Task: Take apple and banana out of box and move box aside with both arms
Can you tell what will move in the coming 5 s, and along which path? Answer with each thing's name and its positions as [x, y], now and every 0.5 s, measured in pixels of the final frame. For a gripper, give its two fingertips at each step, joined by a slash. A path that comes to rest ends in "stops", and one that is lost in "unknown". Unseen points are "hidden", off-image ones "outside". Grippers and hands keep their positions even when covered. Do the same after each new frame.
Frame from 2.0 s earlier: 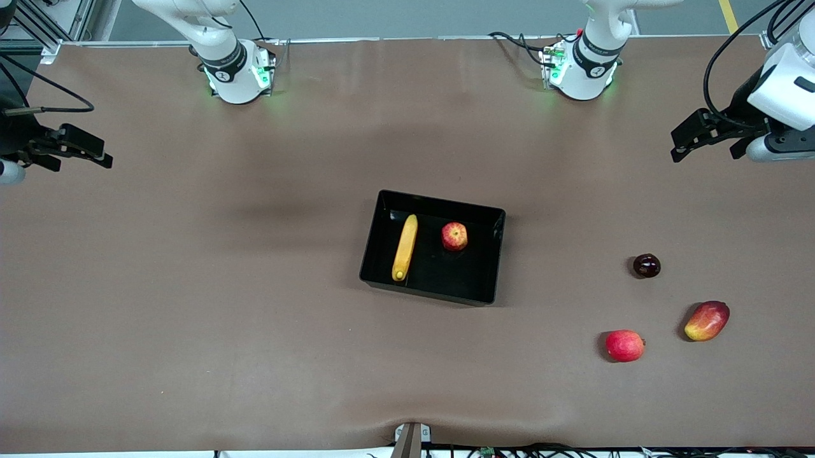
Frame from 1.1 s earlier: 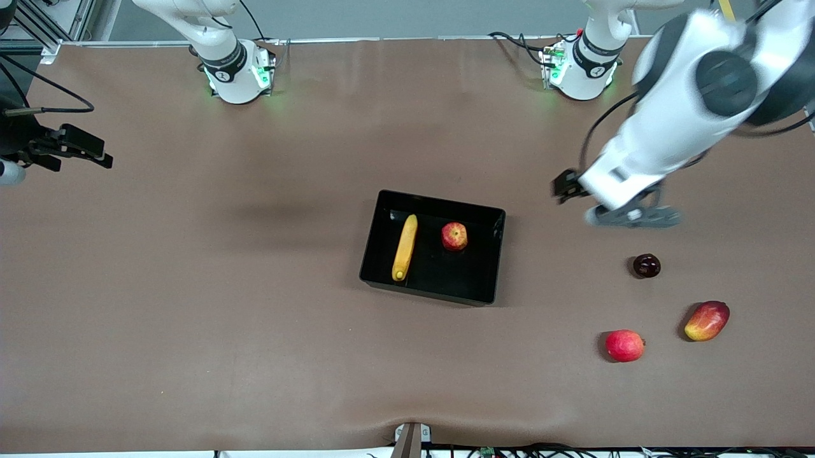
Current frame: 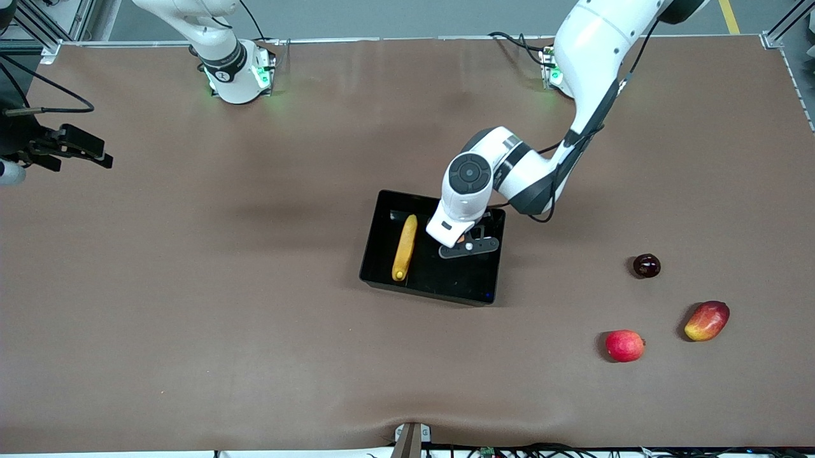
red-yellow apple: hidden [455, 237] [456, 240] [528, 273] [599, 303] [656, 315] [663, 317] stops
robot's left gripper: [440, 233]/[474, 228] [438, 237]/[466, 231] [441, 244]/[464, 239] [491, 269]/[519, 266] [592, 297]/[621, 297] [645, 310]/[671, 314] [655, 312]/[681, 316] [653, 313]/[684, 318] [640, 310]/[682, 319] [542, 283]/[582, 287] [436, 266]/[473, 271]

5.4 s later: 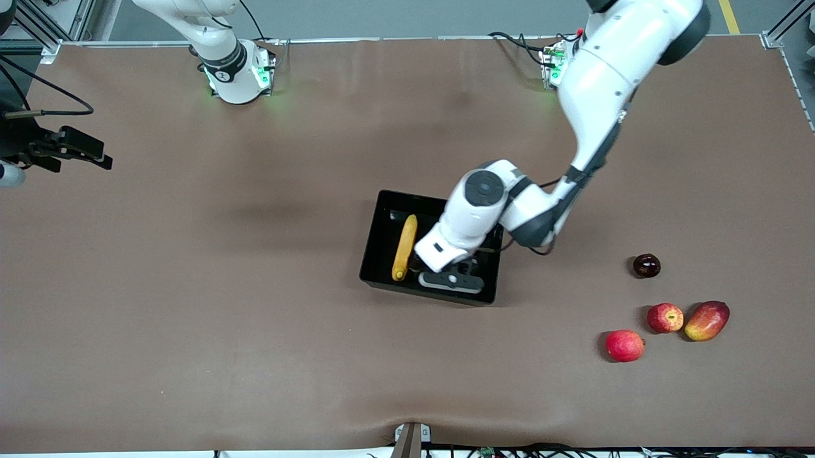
robot's left gripper: [417, 275]/[453, 280] [393, 261]/[429, 266] [386, 265]/[420, 269] [383, 265]/[409, 268] [391, 270]/[392, 270] [389, 272]/[391, 272] [387, 268]/[407, 269] [386, 256]/[420, 258] [385, 244]/[418, 246] [393, 247]/[409, 248] [403, 247]/[419, 246]
robot's right gripper: [62, 168]/[109, 165] [61, 169]/[108, 167] [62, 175]/[108, 173] [64, 176]/[109, 174] [65, 177]/[110, 175] [74, 184]/[118, 182] [112, 210]/[151, 208] [121, 209]/[160, 207] stops

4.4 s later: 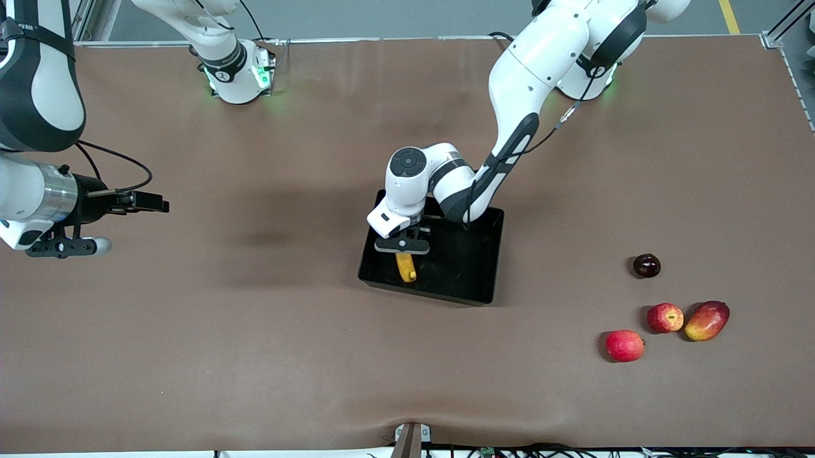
yellow banana: [404, 251] [411, 254] [429, 253] [489, 266] [556, 282] [599, 289] [604, 283] [604, 279] [606, 276] stops
black box: [432, 247] [432, 247] [432, 247] [432, 247] [432, 247] [432, 247] [429, 246] [422, 247] [380, 253] [292, 250] [234, 245]
robot's left gripper: [390, 246]/[411, 247] [402, 249]/[417, 249] [415, 244]/[432, 243] [504, 268]/[523, 269] [566, 275]/[584, 278] [588, 274]/[605, 277] [595, 268]/[611, 272] [598, 267]/[616, 271] [606, 272]/[646, 280] [647, 272]/[696, 276] [669, 256]/[721, 257]
robot's right gripper: [127, 209]/[166, 207] [127, 209]/[166, 207] [135, 209]/[173, 207] [191, 219]/[229, 220] [289, 228]/[326, 233] [339, 230]/[374, 232] [352, 236]/[373, 237] [360, 242]/[362, 243] [328, 252]/[330, 252] [212, 252]/[215, 252] [163, 238]/[166, 238]

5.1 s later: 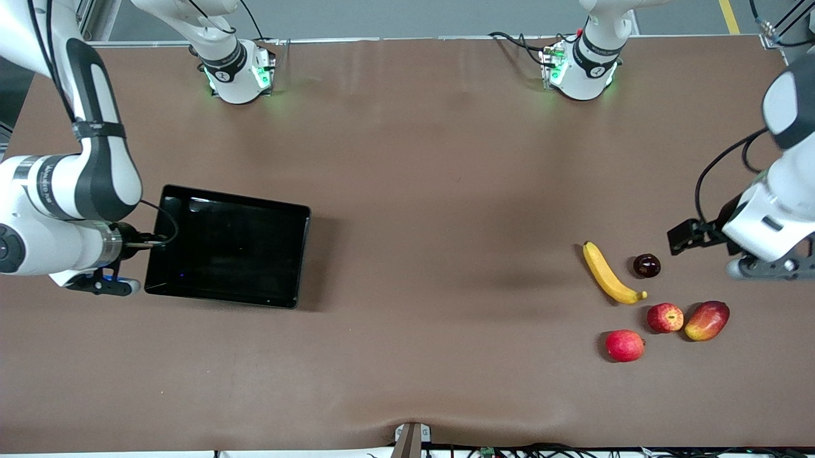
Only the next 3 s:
black box: [228, 247] [195, 246] [182, 242] stops
robot's left gripper: [673, 252]/[726, 251] [689, 211]/[746, 209] [671, 190]/[729, 189] [670, 177]/[726, 176] [668, 176]/[723, 175] [670, 174]/[725, 173] [673, 167]/[727, 166]
robot's right gripper: [159, 239]/[162, 239] [130, 246]/[132, 246] [122, 241]/[124, 241] [113, 238]/[129, 237] [59, 253]/[102, 245] [91, 206]/[141, 208] [86, 153]/[137, 155]

